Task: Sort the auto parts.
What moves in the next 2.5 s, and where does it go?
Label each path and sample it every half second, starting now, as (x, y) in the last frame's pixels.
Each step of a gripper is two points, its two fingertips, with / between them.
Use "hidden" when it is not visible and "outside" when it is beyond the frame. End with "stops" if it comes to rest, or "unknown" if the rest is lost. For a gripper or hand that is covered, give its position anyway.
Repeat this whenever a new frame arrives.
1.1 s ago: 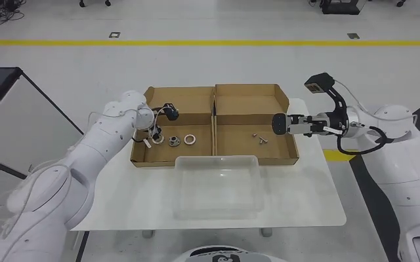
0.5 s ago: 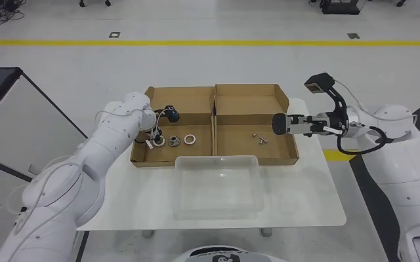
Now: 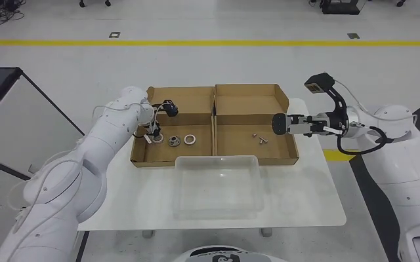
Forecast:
robot's left gripper: (152, 127)/(159, 139) (152, 104)/(166, 128) (166, 100)/(173, 136) (154, 112)/(159, 164) stops

